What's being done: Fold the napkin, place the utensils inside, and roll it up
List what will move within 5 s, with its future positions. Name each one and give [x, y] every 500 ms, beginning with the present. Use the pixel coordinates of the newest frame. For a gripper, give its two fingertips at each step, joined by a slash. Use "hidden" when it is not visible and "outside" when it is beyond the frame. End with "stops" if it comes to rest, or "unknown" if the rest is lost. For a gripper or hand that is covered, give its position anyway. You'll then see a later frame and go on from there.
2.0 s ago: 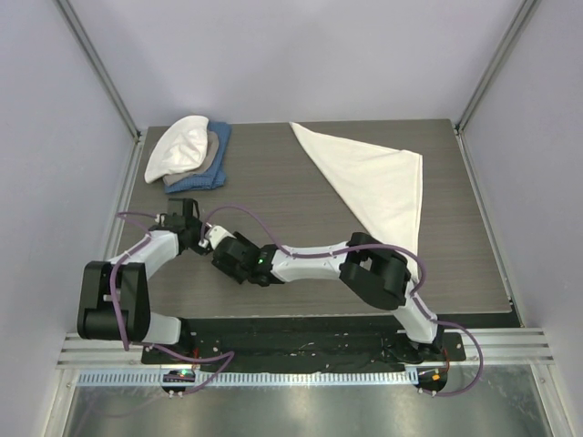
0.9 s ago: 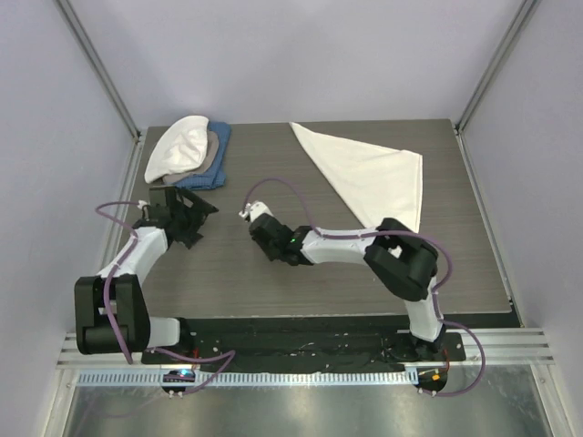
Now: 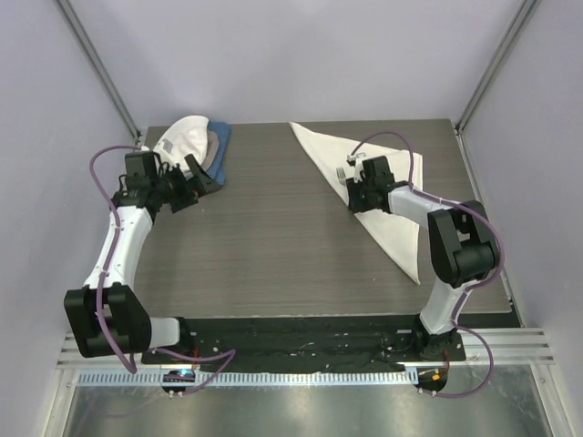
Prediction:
robot's left gripper: [198, 199]/[220, 186] [201, 199]/[223, 187] [204, 200]/[224, 187] [205, 201]/[225, 188] [206, 202]/[225, 189] stops
robot's right gripper: [351, 207]/[358, 205] [359, 205]/[365, 202] [362, 206]/[368, 204] [361, 208]/[375, 202] [356, 179]/[367, 176] [352, 185]/[359, 182] [352, 185]/[353, 184] [350, 185]/[351, 185] [327, 178]/[340, 170] [309, 172]/[318, 165] [310, 170]/[315, 166]

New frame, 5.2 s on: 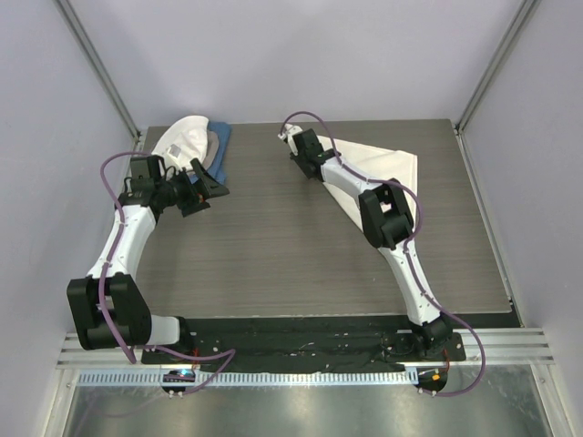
cream cloth napkin: [372, 188] [371, 188] [364, 192] [350, 198] [326, 216] [311, 233] [309, 232] [309, 232] [308, 232] [308, 232] [298, 236]
robot's left gripper: [210, 204]/[228, 190] [210, 204]/[228, 190] [210, 206]/[228, 192] [208, 237]/[223, 220] [204, 261]/[216, 243] [194, 267]/[204, 252] [185, 267]/[193, 253] [183, 260]/[188, 250] [183, 258]/[187, 251] [185, 252]/[186, 251] [174, 249]/[174, 249]
robot's right gripper: [310, 170]/[315, 166] [309, 170]/[310, 169] [307, 177]/[307, 177] [288, 208]/[288, 208] [269, 245]/[269, 245] [256, 261]/[256, 261] [253, 259]/[253, 259] [252, 259]/[253, 259] [252, 259]/[252, 259] [251, 260]/[251, 260] [243, 265]/[255, 254]

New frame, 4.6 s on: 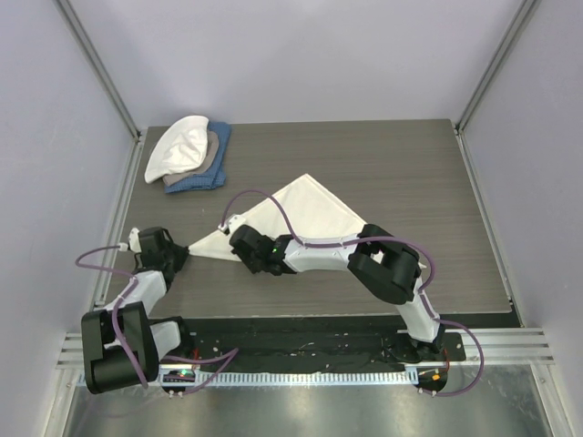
cream cloth napkin: [308, 232] [297, 237] [299, 237] [305, 236] [310, 236] stops
robot's left gripper: [185, 251]/[186, 251] [173, 249]/[173, 249] [198, 229]/[198, 229] [267, 213]/[268, 213] [306, 232]/[306, 232] [314, 254]/[314, 254] [317, 259]/[317, 259] [318, 260]/[319, 260] [320, 263]/[320, 263] [317, 261]/[320, 263] [308, 245]/[329, 257]
robot's right gripper: [250, 261]/[251, 260] [244, 262]/[257, 251] [304, 223]/[320, 219] [318, 224]/[335, 221] [324, 221]/[341, 220] [328, 220]/[345, 219] [328, 220]/[345, 220] [333, 219]/[351, 218] [338, 216]/[356, 215] [339, 217]/[357, 216] [358, 221]/[378, 223]

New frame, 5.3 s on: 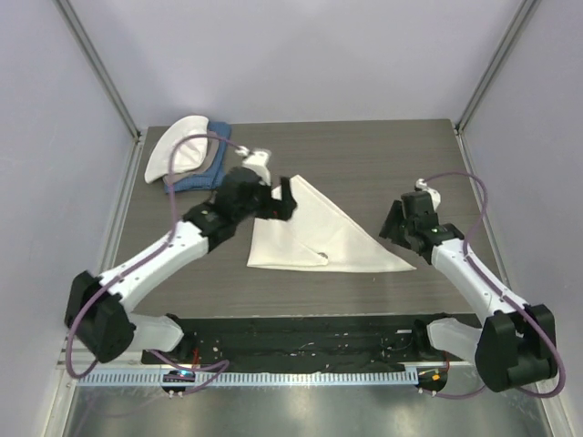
cream cloth napkin: [312, 236] [312, 236] [312, 236] [312, 236] [312, 236] [312, 236] [312, 236] [312, 236] [311, 234] [306, 232] [299, 230]
robot's left gripper: [267, 200]/[297, 205] [211, 203]/[243, 201] [199, 209]/[228, 203] [196, 212]/[226, 205] [195, 212]/[225, 205] stops
robot's right gripper: [383, 231]/[402, 239] [402, 251]/[417, 265] [404, 260]/[417, 275] [405, 268]/[413, 277] [405, 266]/[413, 275] [405, 263]/[412, 272] [406, 266]/[412, 274] [408, 266]/[409, 268] [409, 249]/[409, 249] [363, 219]/[363, 219] [322, 223]/[322, 223]

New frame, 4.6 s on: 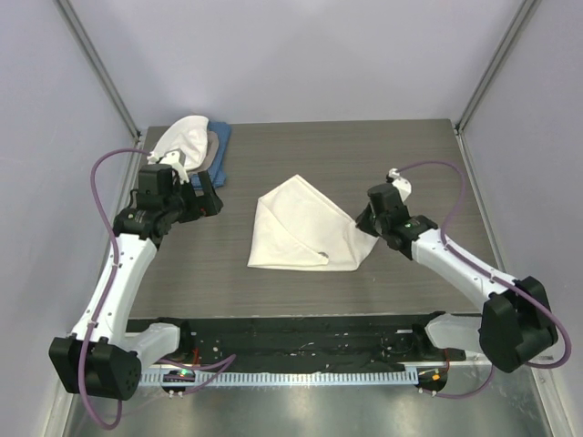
cream cloth napkin: [305, 231] [298, 230] [294, 228] stops
robot's left gripper: [191, 210]/[222, 203] [192, 210]/[222, 203] [191, 211]/[222, 204] [191, 211]/[222, 204] [192, 212]/[222, 204] [192, 213]/[223, 205] [201, 230]/[229, 219] [217, 247]/[238, 230] [226, 254]/[244, 238] [233, 258]/[249, 242] [242, 257]/[254, 244]
robot's right gripper: [360, 220]/[360, 220] [320, 221]/[320, 221] [291, 221]/[291, 221] [271, 233]/[271, 233] [261, 243]/[261, 243] [247, 247]/[263, 244] [252, 238]/[270, 232] [267, 250]/[274, 248] [266, 254]/[271, 253] [266, 260]/[269, 259] [267, 264]/[270, 263]

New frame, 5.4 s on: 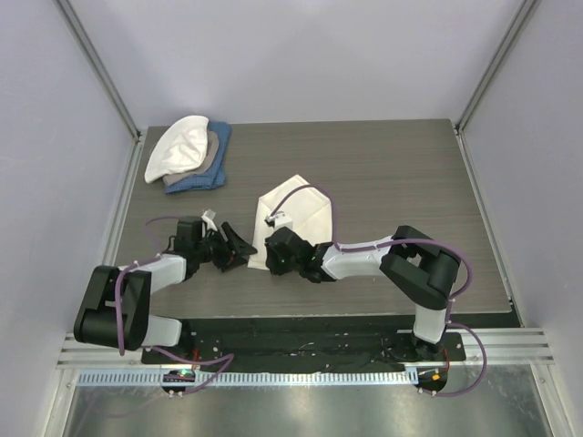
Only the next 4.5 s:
cream cloth napkin: [292, 229] [293, 228] [294, 226] [295, 225] [293, 226] [290, 227] [289, 228] [286, 232] [285, 237] [285, 239]
robot's left gripper: [246, 260]/[256, 250] [252, 263]/[255, 261] [257, 255]/[257, 254] [258, 254]/[258, 254] [255, 253]/[255, 253] [250, 253]/[250, 253] [241, 256]/[251, 242] [215, 243]/[231, 229] [216, 254]/[234, 244] [238, 270]/[254, 261]
robot's right gripper: [267, 264]/[270, 263] [267, 264]/[270, 262] [260, 265]/[280, 252] [256, 270]/[275, 251] [263, 259]/[279, 246] [284, 260]/[294, 252] [287, 256]/[288, 256] [280, 262]/[280, 262] [275, 270]/[275, 270] [273, 273]/[273, 273]

